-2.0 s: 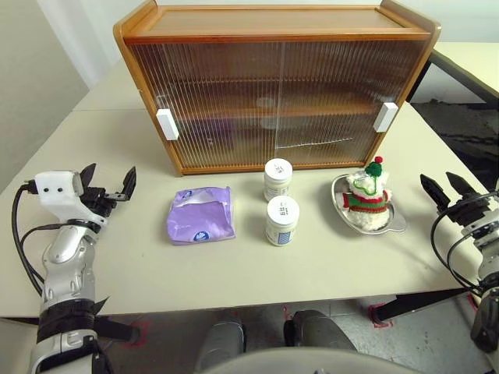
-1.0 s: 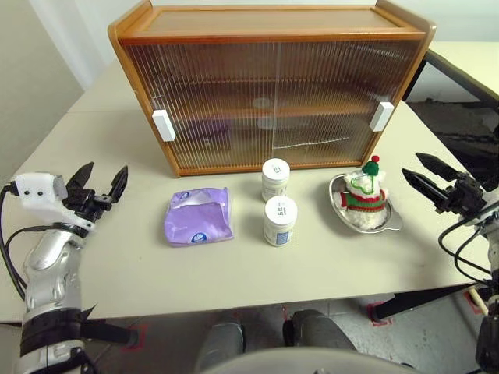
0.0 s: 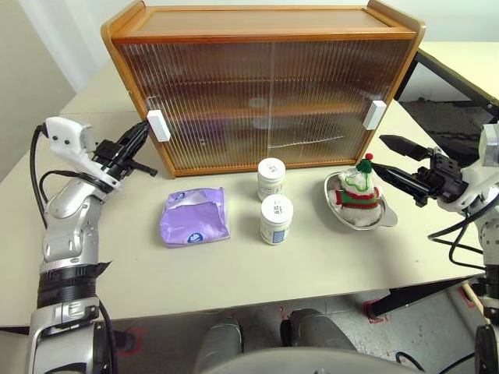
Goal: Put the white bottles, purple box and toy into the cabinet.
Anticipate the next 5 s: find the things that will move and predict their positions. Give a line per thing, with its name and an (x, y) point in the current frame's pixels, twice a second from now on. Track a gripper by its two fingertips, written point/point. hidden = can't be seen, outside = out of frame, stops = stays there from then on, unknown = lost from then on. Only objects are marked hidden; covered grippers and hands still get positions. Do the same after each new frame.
ribbed glass sliding door: (207, 103) (224, 102) (241, 102) (264, 101) (287, 99) (305, 98) (304, 97) (306, 97) (309, 97) stops
purple tissue pack: (194, 217) (195, 216) (196, 216) (194, 216) (194, 216) (192, 218) (187, 221) (187, 221) (188, 216) (186, 207) (191, 166)
left gripper: (146, 121)/(149, 123) (165, 123)/(168, 125) (183, 125)/(186, 127) (208, 123)/(211, 126) (230, 123)/(232, 126) (248, 124)/(250, 127) (210, 110)/(228, 123) (156, 165)/(182, 175) (149, 186)/(169, 189) (160, 188)/(167, 188) (167, 153)/(170, 151)
right gripper: (370, 164)/(379, 136) (375, 162)/(384, 134) (380, 159)/(390, 131) (379, 158)/(389, 130) (373, 159)/(381, 131) (361, 165)/(366, 134) (352, 166)/(356, 135) (347, 168)/(351, 137) stops

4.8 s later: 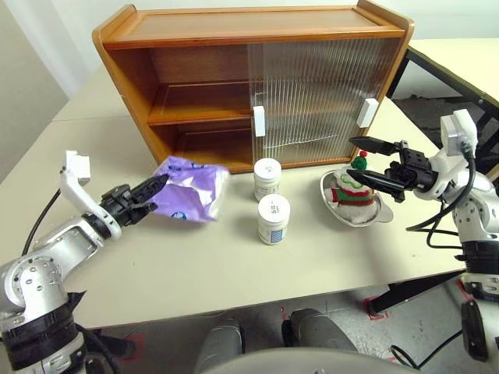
purple tissue pack: (187, 189) (197, 130) (201, 98) (205, 73) (207, 83) (210, 85) (213, 83) (214, 83) (210, 81) (204, 79) (201, 79)
left gripper: (165, 176)/(168, 175) (168, 118)/(172, 117) (172, 89)/(177, 89) (176, 68)/(181, 67) (178, 71)/(183, 69) (184, 75)/(198, 71) (182, 88)/(208, 88) (194, 99)/(209, 100) (201, 99)/(204, 99) (207, 96)/(212, 96) (207, 129)/(224, 142)
right gripper: (346, 171)/(349, 139) (346, 171)/(349, 139) (343, 169)/(345, 137) (340, 167)/(342, 135) (341, 167)/(343, 135) (340, 168)/(343, 136) (340, 169)/(343, 138) (337, 170)/(341, 139) (334, 170)/(338, 139) stops

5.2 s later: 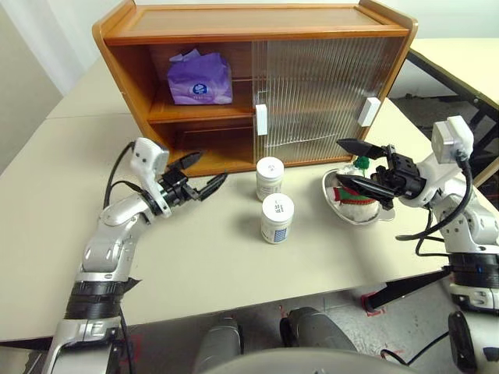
ribbed glass sliding door: (311, 97) (309, 97) (308, 97) (307, 97) (307, 97) (305, 97) (302, 97) stops
white bottle: (270, 179) (268, 179) (267, 179) (267, 178) (267, 178) (265, 178) (251, 176) (220, 161) (215, 153) (209, 146) (207, 142)
left gripper: (203, 152)/(228, 173) (224, 164)/(246, 185) (240, 169)/(261, 191) (255, 174)/(275, 196) (261, 175)/(278, 194) (264, 177)/(278, 192) (250, 176)/(265, 192) (215, 164)/(236, 174) (208, 157)/(229, 165) (201, 149)/(222, 157) (197, 144)/(220, 151)

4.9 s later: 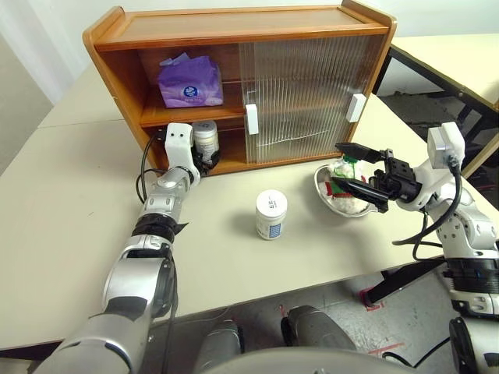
white bottle: (207, 142) (209, 141) (208, 142) (210, 140) (211, 139) (211, 139) (214, 138) (225, 136) (231, 135) stops
left gripper: (196, 144)/(219, 151) (197, 143)/(222, 151) (194, 146)/(223, 153) (199, 150)/(214, 153) (201, 153)/(205, 153) (194, 141)/(197, 142) (197, 137)/(201, 138) (208, 136)/(212, 137) (216, 138)/(220, 139) (219, 142)/(223, 144) (218, 161)/(226, 168)

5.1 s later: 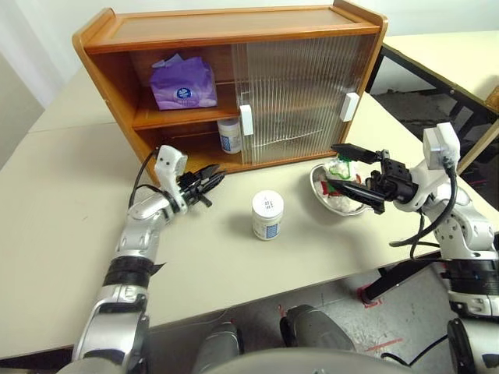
white bottle: (267, 215) (264, 216) (263, 215) (263, 213) (241, 196) (205, 164) (199, 147) (199, 140) stops
left gripper: (218, 164)/(226, 172) (228, 191)/(239, 217) (260, 210)/(270, 242) (267, 209)/(275, 237) (240, 194)/(255, 213) (199, 165)/(222, 175) (191, 150)/(215, 157) (191, 144)/(215, 150) (190, 143)/(214, 150) (189, 143)/(213, 150) (184, 145)/(213, 151)
right gripper: (327, 181)/(331, 146) (324, 182)/(324, 146) stops

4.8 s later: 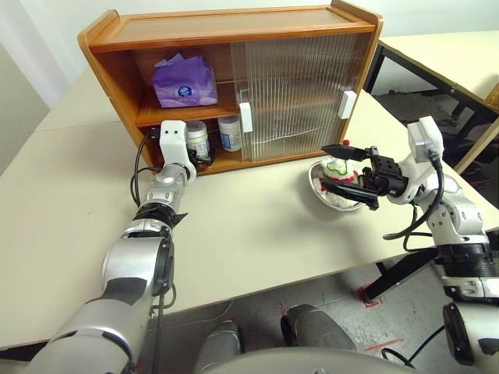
ribbed glass sliding door: (291, 94) (290, 94) (291, 95) (292, 95) (293, 95) (291, 95) (279, 96) (253, 100) (227, 102) (204, 105) (183, 107)
purple tissue pack: (184, 82) (183, 82) (184, 83) (185, 82) (187, 82) (186, 82) (183, 84) (178, 85) (175, 86) stops
white bottle: (197, 141) (195, 142) (194, 143) (195, 142) (196, 142) (195, 142) (193, 144) (188, 146) (185, 147) stops
left gripper: (186, 143)/(214, 149) (180, 148)/(211, 154) (174, 156)/(207, 161) (221, 143)/(240, 147) (267, 130)/(273, 132) (265, 118)/(268, 120) (248, 114)/(252, 115) (221, 116)/(225, 117) (194, 118)/(198, 119) (170, 123)/(174, 124) (149, 134)/(154, 135)

